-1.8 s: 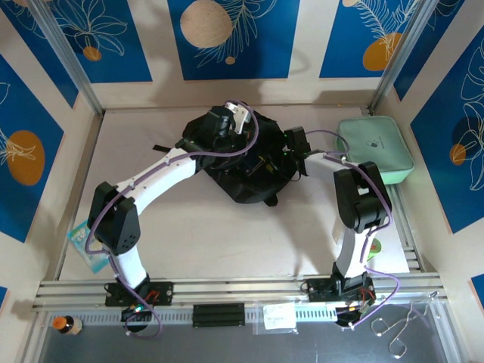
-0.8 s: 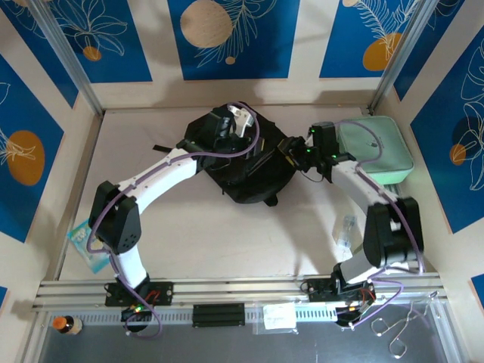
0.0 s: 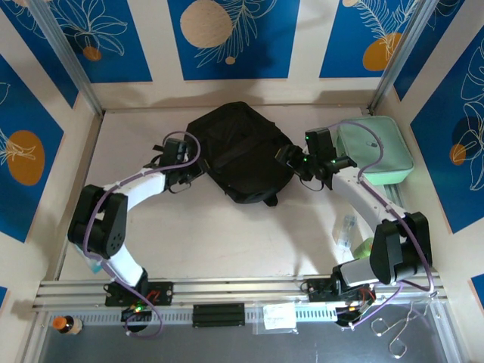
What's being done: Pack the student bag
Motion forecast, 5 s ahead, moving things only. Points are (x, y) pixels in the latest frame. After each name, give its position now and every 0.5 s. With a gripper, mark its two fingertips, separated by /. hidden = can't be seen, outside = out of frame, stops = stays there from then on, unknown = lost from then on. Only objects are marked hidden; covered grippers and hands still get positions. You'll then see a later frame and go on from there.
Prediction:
robot's left gripper: (198, 172)/(205, 167) (203, 165)/(206, 162) (202, 166)/(206, 161) (207, 163)/(210, 160) (209, 157)/(209, 157) (205, 148)/(205, 148) stops
robot's right gripper: (281, 158)/(294, 167) (279, 160)/(291, 168) (279, 160)/(291, 168) (277, 165)/(289, 174) (275, 175)/(285, 182) (274, 162)/(283, 167) (258, 166)/(273, 170) (238, 175)/(252, 179) (236, 172)/(245, 175) (236, 172)/(241, 173) (240, 175)/(240, 175)

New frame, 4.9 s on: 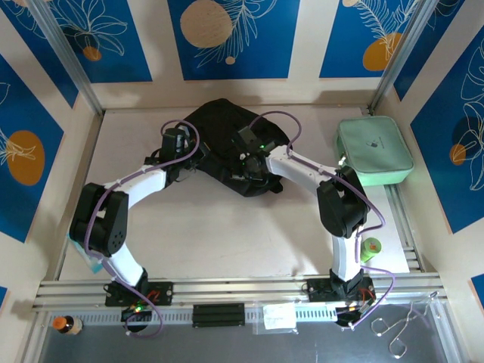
black backpack: (235, 147) (236, 147) (236, 147) (236, 147) (235, 147) (229, 143) (223, 143) stops
robot's left gripper: (207, 149)/(207, 149) (206, 151)/(206, 151) (205, 152)/(205, 152) (205, 152)/(205, 152) (204, 153)/(204, 153) (199, 149)/(199, 149) (185, 153)/(191, 149) (192, 175)/(202, 165) (222, 177)/(228, 170) (225, 168)/(225, 168) (221, 159)/(221, 159)
robot's right gripper: (240, 175)/(240, 175) (256, 182)/(256, 182) (272, 185)/(275, 185) (264, 187)/(273, 187) (273, 185)/(274, 185) (275, 179)/(277, 178) (268, 169)/(278, 169) (269, 156)/(280, 162) (269, 166)/(272, 168) (270, 169)/(278, 173) (250, 188)/(262, 184)

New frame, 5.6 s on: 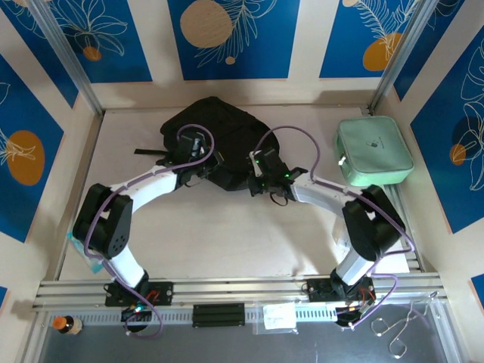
black backpack: (220, 143) (218, 143) (216, 143) (214, 144) (212, 144) (212, 144) (212, 144) (212, 144) (210, 144) (209, 145) (207, 148)
robot's left gripper: (219, 159)/(219, 159) (216, 161)/(216, 161) (211, 163)/(211, 163) (206, 167)/(206, 167) (205, 166)/(205, 166) (205, 167)/(205, 167) (204, 167)/(204, 167) (204, 167)/(204, 167) (204, 167)/(204, 167) (182, 177)/(193, 168) (186, 193)/(193, 182)
robot's right gripper: (253, 182)/(254, 181) (259, 176)/(259, 176) (257, 173)/(257, 173) (258, 177)/(258, 177) (256, 181)/(267, 182) (237, 184)/(245, 182) (238, 182)/(239, 182) (236, 184)/(241, 183) (239, 182)/(239, 182) (228, 187)/(228, 187) (202, 197)/(202, 197)

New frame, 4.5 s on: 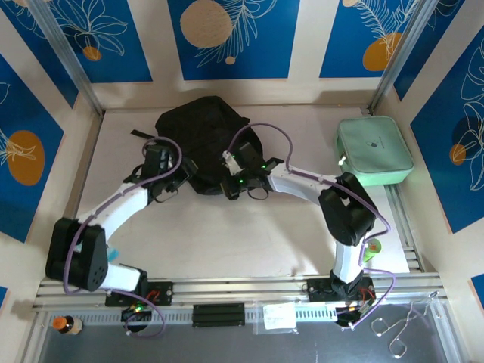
black backpack: (209, 145) (207, 149) (205, 152) (204, 152) (210, 153) (233, 151) (243, 150) (244, 149) (245, 149) (241, 148) (234, 149)
robot's left gripper: (182, 178)/(192, 169) (187, 193)/(193, 182) (193, 189)/(193, 189) (193, 190)/(193, 190) (198, 184)/(198, 184) (183, 175)/(193, 170) (197, 187)/(207, 177) (207, 180)/(207, 179) (207, 180)/(207, 180) (205, 181)/(206, 181) (199, 186)/(200, 186)
robot's right gripper: (226, 187)/(226, 187) (202, 197)/(202, 197) (214, 198)/(214, 198) (244, 187)/(244, 187) (249, 192)/(249, 192) (229, 203)/(229, 203) (221, 199)/(221, 199) (240, 192)/(240, 192) (257, 187)/(257, 187) (266, 180)/(268, 179) (264, 178)/(271, 178)

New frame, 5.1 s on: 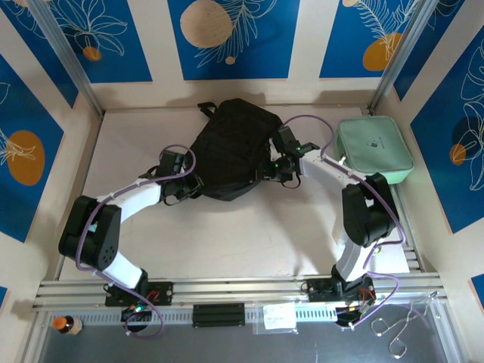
black backpack: (233, 149) (236, 153) (235, 154) (233, 157) (228, 167) stops
robot's left gripper: (200, 187)/(200, 186) (210, 194)/(211, 194) (213, 196)/(213, 196) (216, 204)/(216, 203) (209, 219)/(219, 215) (214, 161)/(231, 158) (232, 151)/(243, 149) (237, 154)/(247, 153) (242, 156)/(242, 156) (232, 151)/(232, 151) (197, 156)/(197, 156)
robot's right gripper: (261, 177)/(270, 177) (257, 176)/(265, 177) (264, 178)/(267, 179) (270, 174)/(270, 174) (268, 165)/(276, 166) (264, 153)/(277, 157) (262, 162)/(274, 166) (262, 168)/(274, 172) (264, 169)/(273, 173) (265, 170)/(273, 173) (265, 167)/(269, 169)

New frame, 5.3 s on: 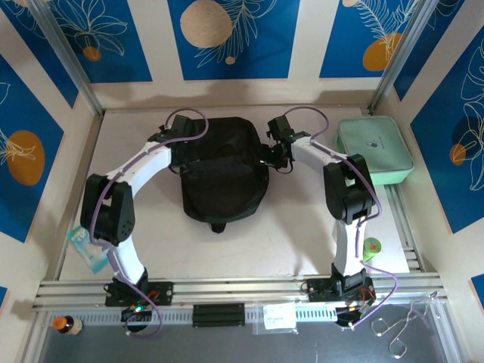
black backpack: (225, 169) (225, 170) (225, 170) (225, 170) (225, 170) (225, 170) (225, 170) (225, 170) (225, 170) (233, 169) (243, 169)
small clear plastic bottle: hidden hidden hidden (346, 231) (318, 222) (316, 225) (307, 232) (301, 235) (300, 235) (306, 210) (314, 180)
robot's left gripper: (185, 158)/(185, 158) (171, 163)/(189, 160) (171, 166)/(194, 162) (172, 166)/(197, 163) (172, 164)/(197, 161) (172, 161)/(197, 158) (175, 161)/(199, 159) (179, 163)/(203, 159) (201, 172)/(221, 172) (232, 197)/(251, 198) (269, 189)/(285, 189)
robot's right gripper: (260, 162)/(268, 163) (283, 160)/(300, 166) (333, 203)/(354, 218) (338, 210)/(356, 228) (307, 197)/(325, 214) (305, 212)/(327, 227) (292, 218)/(315, 232) (289, 233)/(309, 241) (297, 235)/(306, 240) (299, 205)/(308, 209) (311, 176)/(319, 181)

